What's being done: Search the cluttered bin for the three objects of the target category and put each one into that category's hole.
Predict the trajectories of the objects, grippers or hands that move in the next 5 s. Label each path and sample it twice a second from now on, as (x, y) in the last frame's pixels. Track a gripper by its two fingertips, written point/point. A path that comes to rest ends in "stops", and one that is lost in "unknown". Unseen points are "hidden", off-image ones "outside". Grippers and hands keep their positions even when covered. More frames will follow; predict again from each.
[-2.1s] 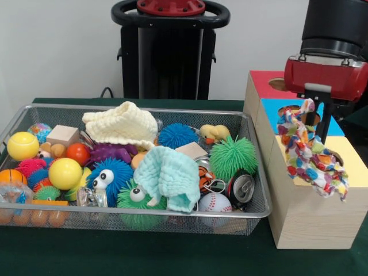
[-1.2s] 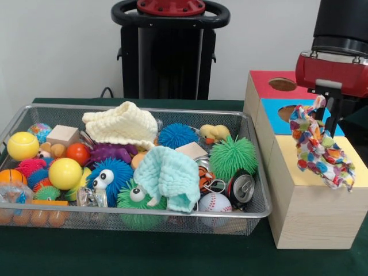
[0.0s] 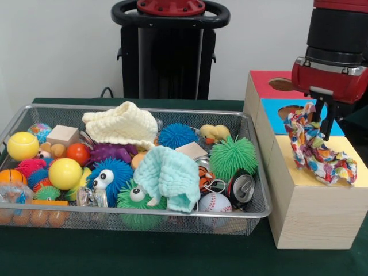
multicolored polka-dot cloth: (316, 148) (330, 145) (337, 142) (338, 137) (333, 134) (322, 141) (313, 143) (308, 142) (322, 144) (333, 150) (330, 152)
gripper: (312, 137)/(312, 137) (329, 133)/(329, 133) (340, 132)/(340, 132) (341, 133)/(341, 133) (330, 136)/(330, 136) (306, 138)/(306, 138) (292, 135)/(292, 135) (298, 134)/(298, 134) (316, 132)/(316, 132) (333, 138)/(333, 138) (335, 160)/(335, 160)

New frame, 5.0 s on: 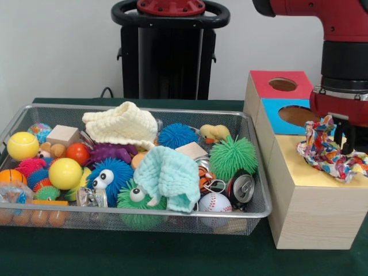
gripper: (335, 160)/(335, 160) (336, 160)/(336, 160) (334, 159)/(334, 159) (333, 159)/(333, 159) (311, 165)/(311, 165) (305, 168)/(305, 168) (303, 174)/(303, 174) (304, 183)/(304, 183) (306, 186)/(304, 185) (310, 188)/(302, 185) (310, 188)/(302, 185)

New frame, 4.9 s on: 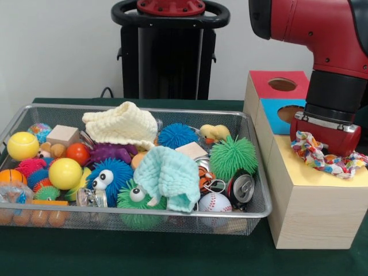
gripper: (310, 188)/(302, 185) (303, 184)/(303, 184) (303, 183)/(303, 183) (304, 179)/(304, 179) (309, 154)/(309, 154) (304, 136)/(304, 136) (300, 136)/(300, 136) (311, 128)/(289, 119) (313, 125)/(290, 116) (307, 118)/(293, 112) (293, 100)/(293, 100)

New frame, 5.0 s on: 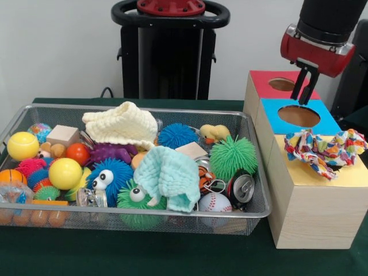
gripper: (293, 100)/(293, 100) (294, 94)/(294, 94) (305, 104)/(305, 104) (309, 115)/(309, 115) (317, 122)/(317, 122) (328, 127)/(328, 127) (333, 136)/(333, 136) (318, 144)/(318, 144) (317, 147)/(317, 147) (312, 153)/(312, 153) (314, 155)/(314, 155)

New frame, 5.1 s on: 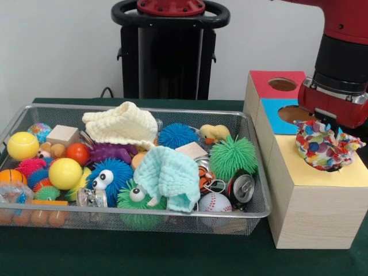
multicolored polka-dot cloth: (327, 146) (328, 153) (322, 159) (322, 159) (322, 158) (321, 156) (320, 153) stops
gripper: (314, 154)/(314, 154) (315, 170)/(315, 170) (312, 196)/(312, 196) (313, 196)/(313, 196) (313, 196)/(313, 196) (308, 182)/(308, 182) (307, 150)/(307, 150) (311, 132)/(311, 132) (310, 125)/(310, 125) (306, 128)/(306, 128) (302, 139)/(302, 139)

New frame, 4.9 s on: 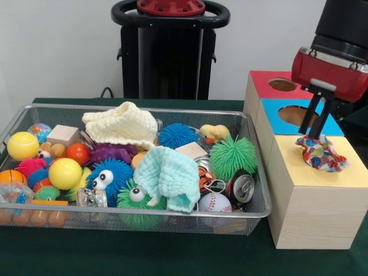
gripper: (302, 135)/(302, 135) (302, 147)/(302, 147) (309, 153)/(309, 153) (319, 154)/(319, 154) (325, 169)/(325, 169) (290, 213)/(290, 213) (259, 214)/(259, 214) (272, 176)/(272, 176) (283, 139)/(283, 139) (296, 130)/(296, 130) (312, 139)/(312, 139)

